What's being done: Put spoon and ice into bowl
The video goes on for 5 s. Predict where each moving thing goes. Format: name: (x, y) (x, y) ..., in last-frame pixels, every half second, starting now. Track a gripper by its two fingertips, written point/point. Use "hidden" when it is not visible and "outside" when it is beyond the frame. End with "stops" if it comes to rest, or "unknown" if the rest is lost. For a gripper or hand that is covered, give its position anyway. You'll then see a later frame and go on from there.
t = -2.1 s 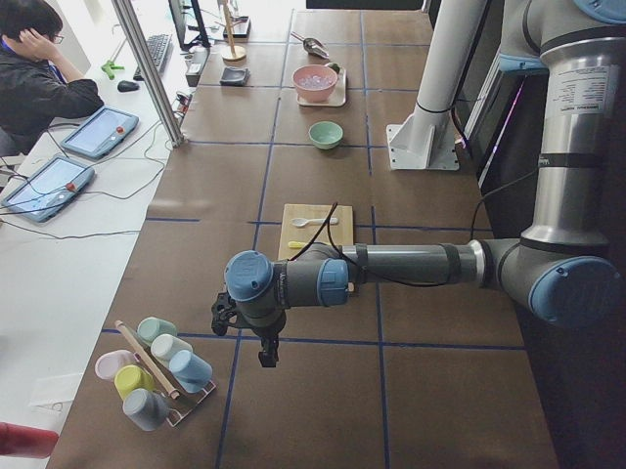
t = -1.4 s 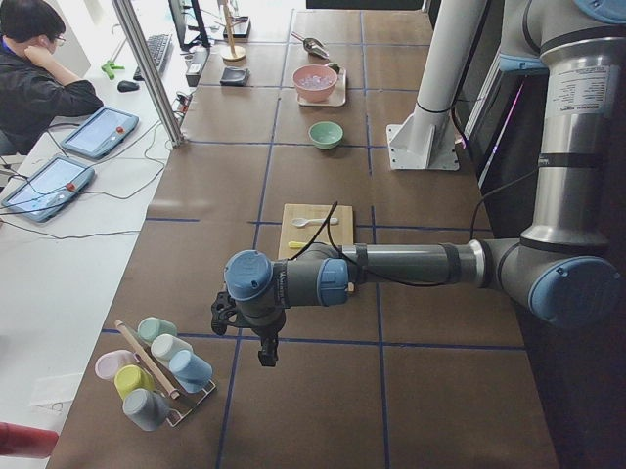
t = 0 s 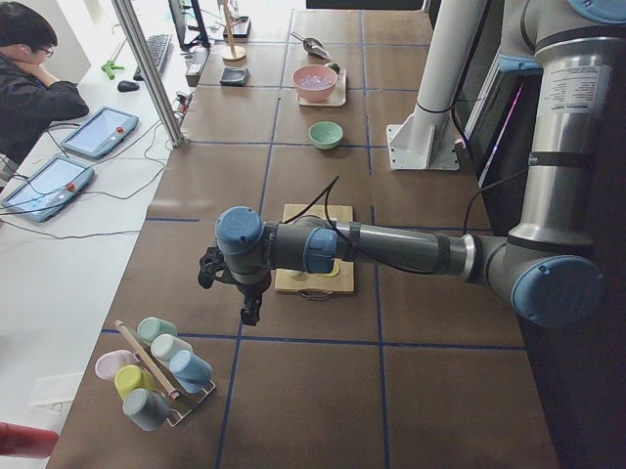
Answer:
white plastic spoon: hidden (314, 222) (314, 222) (314, 222) (314, 222) (314, 222) (314, 222) (314, 220) (316, 209) (320, 173) (323, 136)
robot's left gripper: (257, 318)/(265, 284) (268, 265)/(275, 236) (292, 231)/(292, 206) (309, 223)/(307, 202) (316, 228)/(314, 208) (316, 231)/(315, 213) (316, 228)/(315, 214) (316, 225)/(316, 220) (319, 213)/(318, 209) (315, 171)/(315, 168) (325, 138)/(325, 134)

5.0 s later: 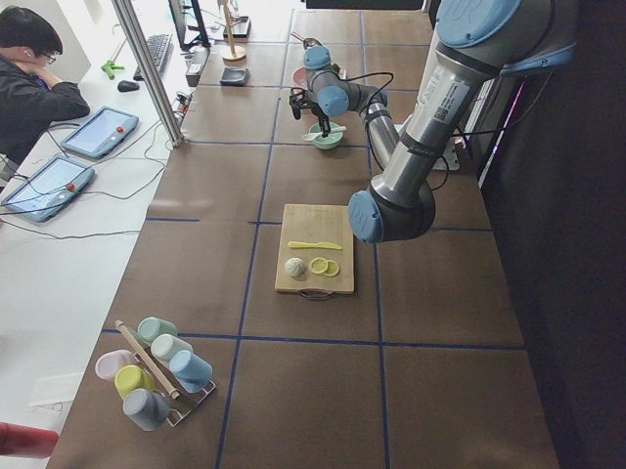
robot's left gripper: (326, 136)/(325, 133) (333, 129)/(332, 126) (332, 126)/(332, 123) (332, 127)/(331, 120) (327, 128)/(323, 111) (317, 135)/(314, 117) (310, 150)/(310, 131) (311, 157)/(310, 137) stops
robot's right gripper: (304, 1)/outside (301, 13)/(304, 7) (305, 23)/(307, 17) (305, 27)/(308, 22) (306, 35)/(309, 29) (310, 56)/(311, 48) (314, 72)/(314, 62) (319, 80)/(318, 70) stops

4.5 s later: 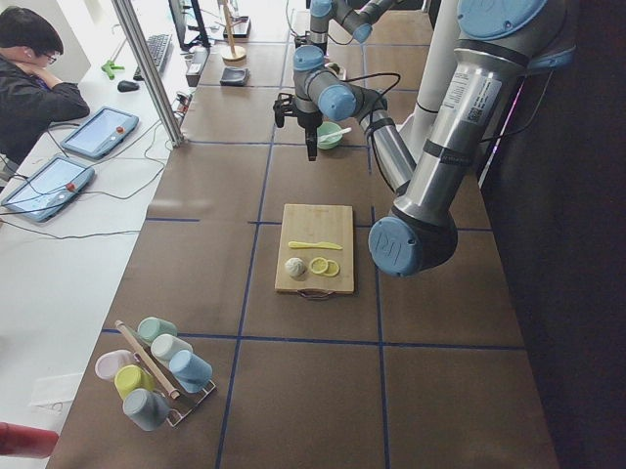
robot's left gripper: (313, 160)/(311, 140) (313, 160)/(311, 140) (313, 161)/(311, 141) (313, 161)/(312, 141) (314, 162)/(312, 141) (312, 178)/(314, 157) (303, 214)/(309, 192) (294, 240)/(296, 215) (287, 251)/(293, 227) (284, 268)/(290, 242) (282, 314)/(290, 282)
robot's right gripper: (318, 83)/(317, 74) (317, 83)/(316, 75) (317, 82)/(316, 75) (316, 80)/(316, 76) (313, 77)/(313, 74) (314, 85)/(313, 81) (321, 106)/(321, 102) (328, 120)/(328, 116) (327, 120)/(327, 111) (316, 96)/(316, 84) (305, 52)/(304, 42)

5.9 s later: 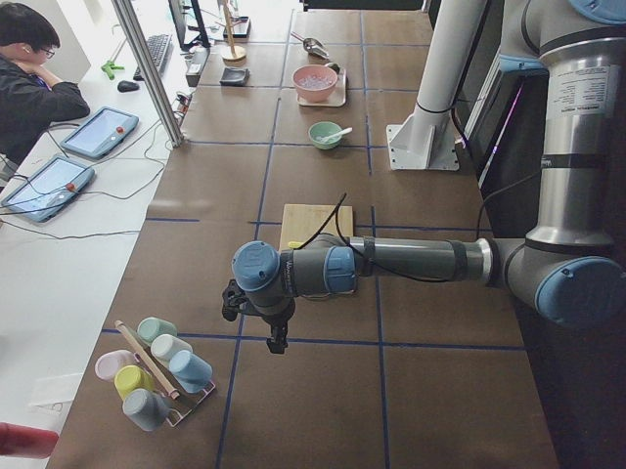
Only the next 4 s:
robot's right gripper: (307, 10)/(303, 2) outside outside stops

